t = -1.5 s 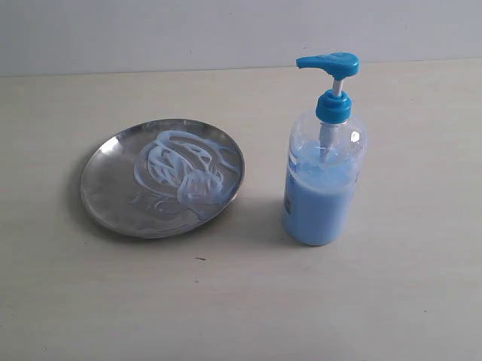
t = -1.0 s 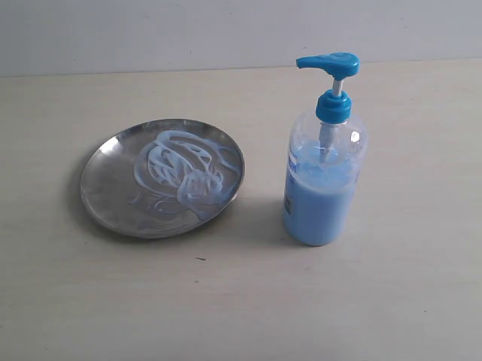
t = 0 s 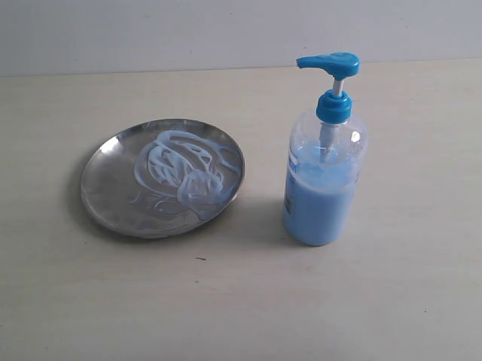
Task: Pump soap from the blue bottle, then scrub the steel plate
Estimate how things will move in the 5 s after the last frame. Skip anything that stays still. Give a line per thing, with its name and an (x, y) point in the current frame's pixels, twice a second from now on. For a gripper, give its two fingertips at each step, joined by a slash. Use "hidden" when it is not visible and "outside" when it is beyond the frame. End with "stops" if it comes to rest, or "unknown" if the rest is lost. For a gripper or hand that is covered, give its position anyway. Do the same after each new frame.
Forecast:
robot's right gripper: outside outside outside outside outside outside (433, 201)/(434, 201) (428, 202)/(429, 202) (418, 198)/(418, 198) (389, 218)/(389, 217) (314, 249)/(384, 207)

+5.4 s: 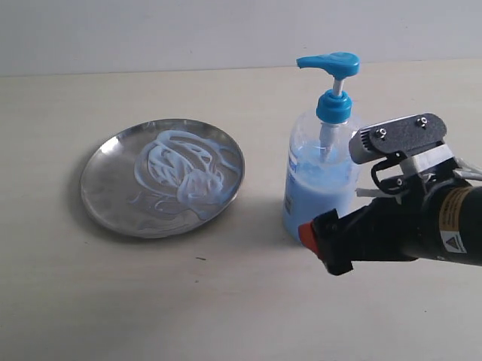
blue soap pump bottle: (325, 161) (325, 161) (323, 161) (317, 159) (319, 155) (319, 154) (318, 151) (311, 148) (305, 146) (289, 134) (276, 119)
robot's right gripper: (300, 237)/(372, 211) (293, 230)/(360, 200) (300, 238)/(365, 203) (282, 207)/(347, 178) (285, 166)/(353, 141) (282, 167)/(350, 149) (278, 165)/(345, 151) (276, 165)/(332, 149) (269, 166)/(323, 145) (254, 159)/(305, 132) (245, 144)/(294, 113)

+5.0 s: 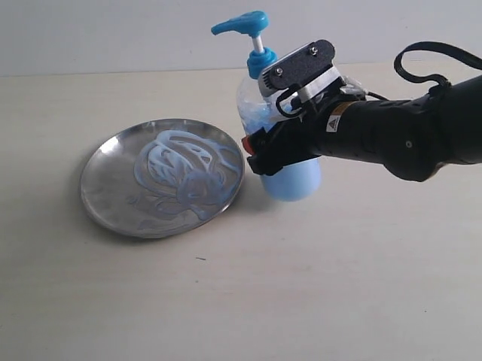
blue soap pump bottle: (276, 119) (269, 120) (260, 119) (257, 117) (247, 115) stops
robot's right gripper: (245, 144)/(294, 113) (239, 146)/(286, 116) (234, 141)/(281, 111) (230, 140)/(276, 110) (221, 138)/(266, 106) stops

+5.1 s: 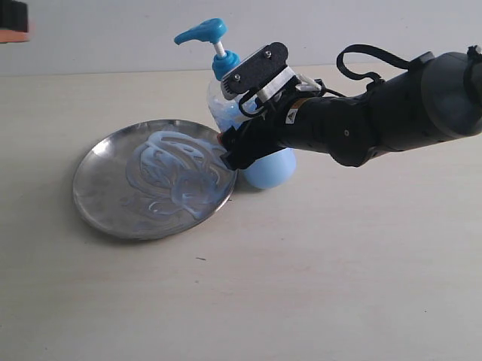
robot's left gripper: (20, 18)/(21, 18) outside outside (222, 16)/(223, 16) (220, 8)/(220, 8) (219, 10)/(220, 10) (220, 18)/(220, 18) (223, 23)/(223, 24) (223, 24)/(223, 25) (225, 32)/(226, 32) (229, 38)/(229, 37)

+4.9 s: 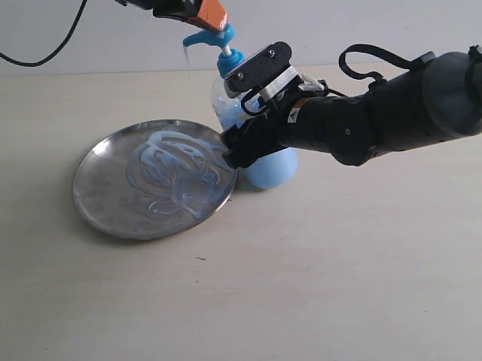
blue soap pump bottle: (250, 115) (251, 116) (251, 116) (252, 116) (256, 115) (261, 113) (266, 111) (280, 111) (295, 111) stops
robot's left gripper: (228, 36)/(229, 36) (231, 41)/(232, 41) (235, 47)/(236, 47) (240, 50)/(241, 50) (212, 10)/(212, 10) outside outside outside outside stops
robot's right gripper: (223, 139)/(267, 106) (224, 138)/(268, 106) (224, 139)/(268, 106) (225, 139)/(270, 107) (224, 140)/(268, 106) (227, 137)/(274, 110) (232, 129)/(284, 112) (256, 126)/(310, 113) (260, 127)/(314, 114) (255, 137)/(304, 113) (253, 141)/(302, 112)

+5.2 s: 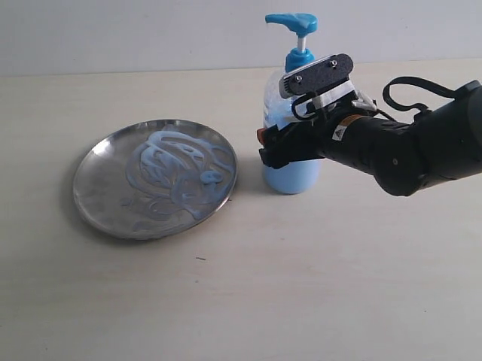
robot's left gripper: outside outside outside outside outside (145, 98)/(146, 98) (169, 136)/(169, 137) (193, 161)/(193, 162) (203, 164)/(203, 165) (213, 171)/(214, 172) (215, 171)/(216, 171)
robot's right gripper: (259, 137)/(312, 114) (264, 136)/(319, 116) (263, 135)/(324, 114) (273, 136)/(340, 116) (322, 162)/(335, 157) (376, 148)/(376, 148) (445, 88)/(445, 88) outside outside outside outside

